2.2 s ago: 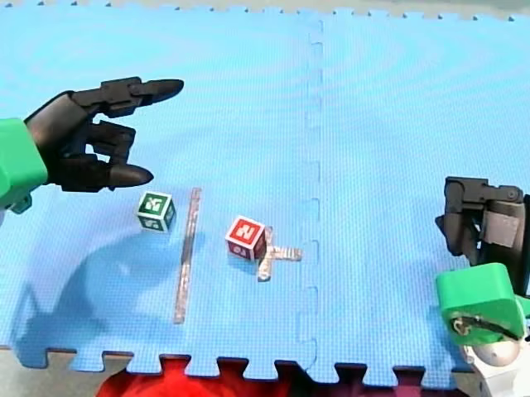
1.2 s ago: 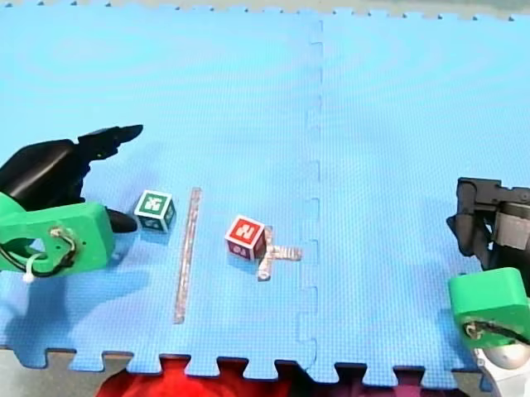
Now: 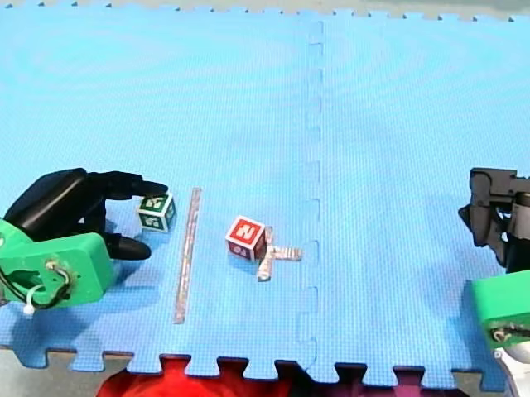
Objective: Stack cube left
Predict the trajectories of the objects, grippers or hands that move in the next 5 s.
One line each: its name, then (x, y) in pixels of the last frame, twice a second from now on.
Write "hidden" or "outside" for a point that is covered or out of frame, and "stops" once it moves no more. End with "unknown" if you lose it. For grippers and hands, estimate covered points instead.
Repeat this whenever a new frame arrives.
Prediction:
green cube: (157, 212) (155, 205) (161, 194) (165, 196) (171, 201) (172, 201) (177, 195) (186, 182) stops
robot's left hand: (123, 248) (107, 241) (103, 242) (105, 239) (115, 223) (116, 225) (123, 230) (149, 217) (153, 214) (152, 189) (150, 187)
robot's right hand: (454, 198) (452, 202) (452, 206) (450, 209) (449, 209) (443, 212) (440, 213) (443, 215) (444, 216) (449, 215) (452, 213)

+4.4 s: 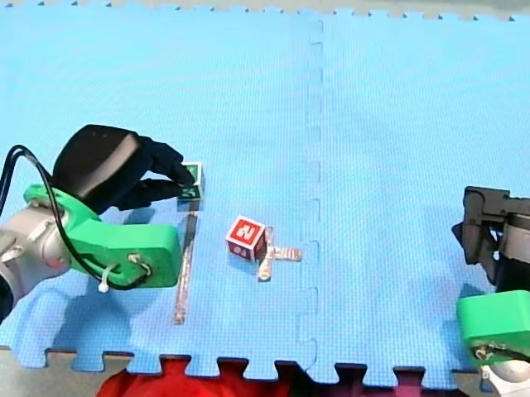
robot's left hand: (151, 189) (151, 188) (160, 199) (156, 182) (150, 182) (153, 186) (156, 194) (156, 212) (155, 220) (157, 221) (153, 214)
robot's right hand: (447, 215) (452, 213) (451, 215) (449, 218) (451, 219) (456, 218) (457, 216) (459, 215) (463, 217) (467, 222) (465, 221)

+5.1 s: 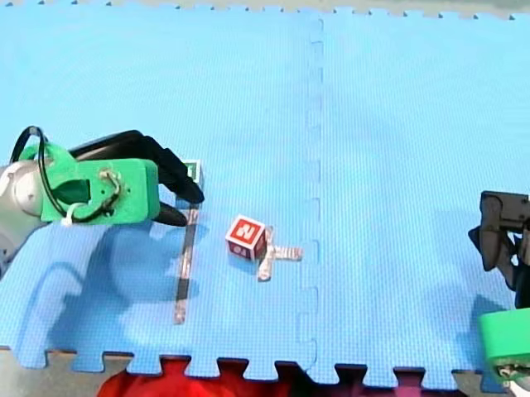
robot's left hand: (151, 219) (139, 236) (169, 182) (154, 143) (147, 165) (140, 176) (145, 166) (149, 171) (148, 183) (151, 192) (154, 194)
robot's right hand: (464, 221) (461, 221) (456, 222) (453, 216) (451, 218) (461, 221) (461, 223) (462, 221) (462, 222) (465, 223) (467, 223)

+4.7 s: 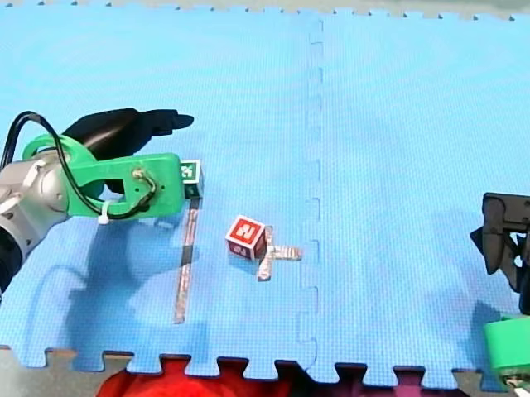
green cube: (187, 179) (187, 179) (187, 179) (187, 179) (188, 177) (188, 177) (183, 194) (181, 203) (179, 212) stops
robot's left hand: (152, 192) (157, 197) (162, 199) (165, 201) (155, 215) (155, 215) (158, 198) (154, 199) (151, 200) (147, 170) (150, 150)
robot's right hand: (466, 223) (469, 226) (466, 231) (463, 228) (462, 232) (466, 240) (468, 241) (469, 240) (463, 238) (453, 238) (450, 240)

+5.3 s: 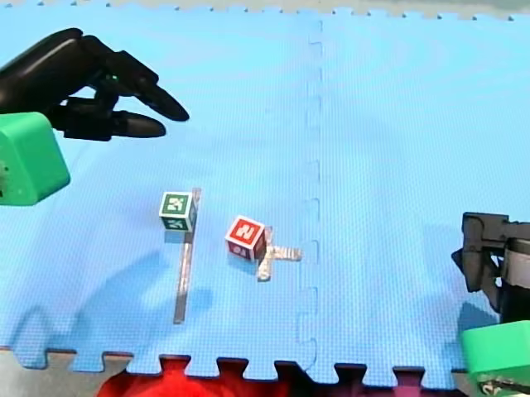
green cube: (178, 212) (178, 212) (178, 212) (178, 212) (178, 210) (179, 209) (181, 217) (181, 216) (181, 212) (188, 195) (198, 175)
robot's left hand: (129, 131) (126, 179) (129, 219) (133, 234) (134, 235) (138, 236) (138, 246) (143, 237) (144, 234) (138, 233) (156, 182)
robot's right hand: (447, 242) (454, 240) (458, 240) (461, 237) (460, 237) (460, 238) (461, 243) (463, 245) (467, 244) (466, 243) (458, 243)

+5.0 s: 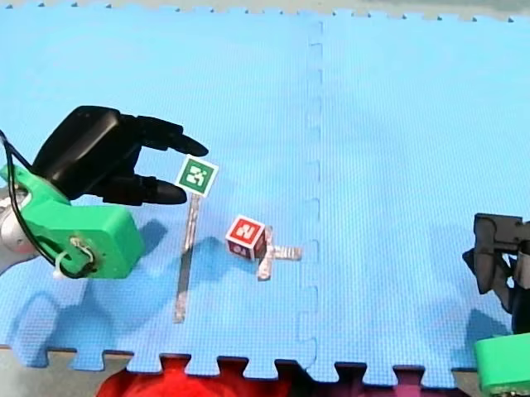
green cube: (197, 176) (205, 157) (216, 145) (247, 187) (251, 211) (247, 222) (240, 218) (237, 216) (237, 214) (237, 213) (241, 213)
robot's left hand: (156, 189) (155, 147) (180, 166) (207, 204) (210, 224) (206, 237) (199, 232) (197, 231) (197, 230) (197, 229) (202, 228)
robot's right hand: (458, 243) (449, 243) (445, 243) (447, 243) (448, 243) (451, 244) (451, 246) (450, 247) (450, 245) stops

